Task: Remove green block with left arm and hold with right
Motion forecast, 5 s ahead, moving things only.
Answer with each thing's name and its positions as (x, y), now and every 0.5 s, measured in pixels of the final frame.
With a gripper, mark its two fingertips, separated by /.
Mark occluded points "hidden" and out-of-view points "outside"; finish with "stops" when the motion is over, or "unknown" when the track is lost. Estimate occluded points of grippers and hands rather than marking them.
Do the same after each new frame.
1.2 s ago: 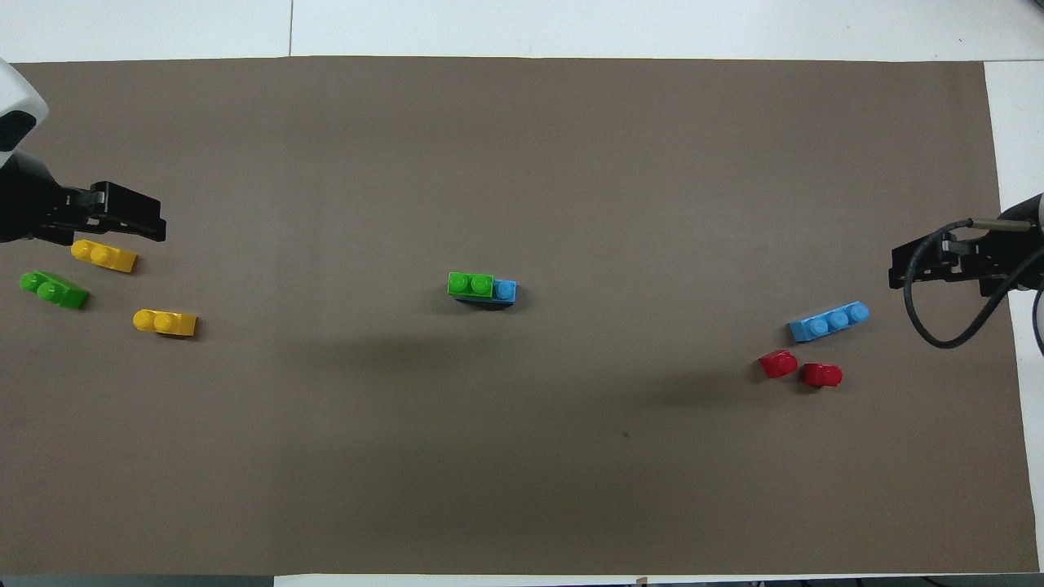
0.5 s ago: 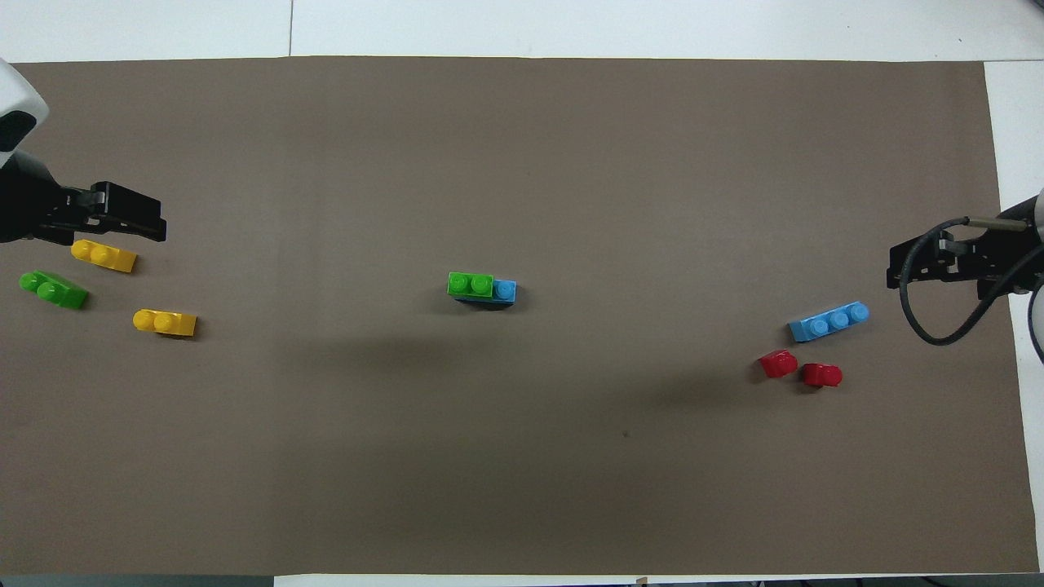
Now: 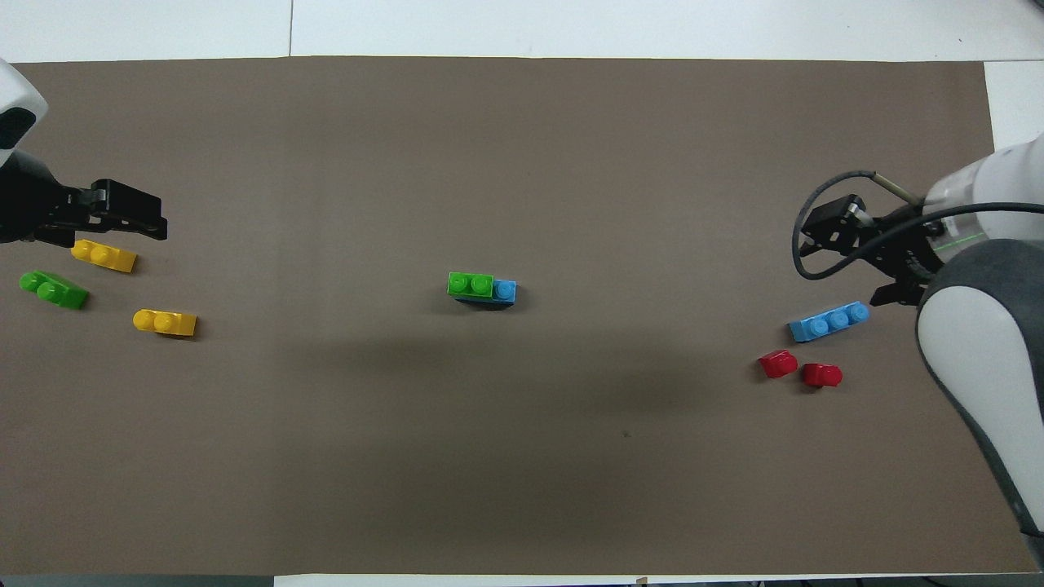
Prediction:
green block: (471, 285) (471, 285) (471, 285) (471, 285) (471, 285) (471, 285) (471, 285) (472, 283) (473, 280) (468, 279) (410, 256)
robot's left gripper: (156, 227)/(68, 235) (234, 224)/(162, 275) (335, 248)/(303, 322) (400, 269)/(394, 344) (440, 266)/(443, 334) (453, 271)/(460, 335) (456, 270)/(465, 330) (454, 265)/(463, 323) (456, 263)/(464, 311) (455, 267)/(458, 289) (433, 257)/(435, 280)
robot's right gripper: (870, 295)/(803, 249) (712, 294)/(682, 227) (620, 290)/(615, 223) (561, 295)/(563, 234) (527, 305)/(530, 246) (515, 308)/(519, 251) (504, 309)/(508, 257) (500, 294)/(502, 273) (500, 293)/(502, 272) (497, 293)/(498, 273) (489, 290)/(491, 269)

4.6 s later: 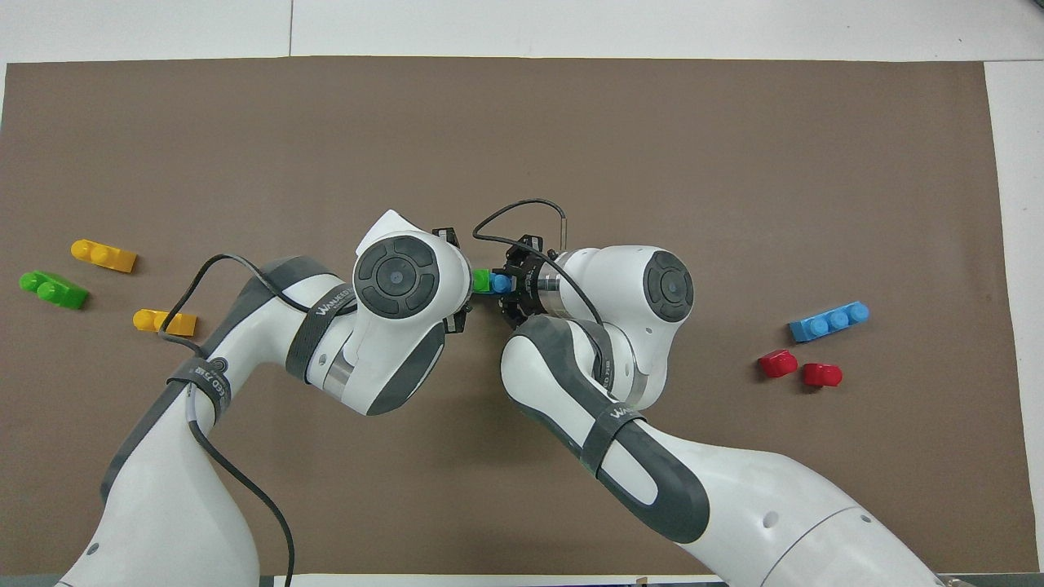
green block: (467, 279) (400, 252) (326, 232) (245, 230) (208, 236) stops
long blue block: (483, 284) (486, 276) (529, 255) (660, 227) (741, 253) (760, 268) (763, 277) (760, 285) stops
robot's left gripper: (455, 267)/(458, 289) (418, 250)/(421, 273) (314, 217)/(314, 242) (227, 214)/(222, 238) (198, 215)/(187, 236) (206, 223)/(194, 241) (197, 221)/(184, 238) (208, 202)/(176, 242) (198, 191)/(147, 227) (162, 213)/(91, 235) (132, 227)/(48, 243)
robot's right gripper: (497, 293)/(498, 273) (492, 292)/(493, 271) (531, 266)/(533, 245) (706, 230)/(703, 208) (757, 261)/(753, 241) (782, 277)/(777, 256) (777, 281)/(772, 260) (786, 291)/(776, 241) (816, 269)/(800, 206) (900, 270)/(843, 226) (986, 283)/(905, 267)

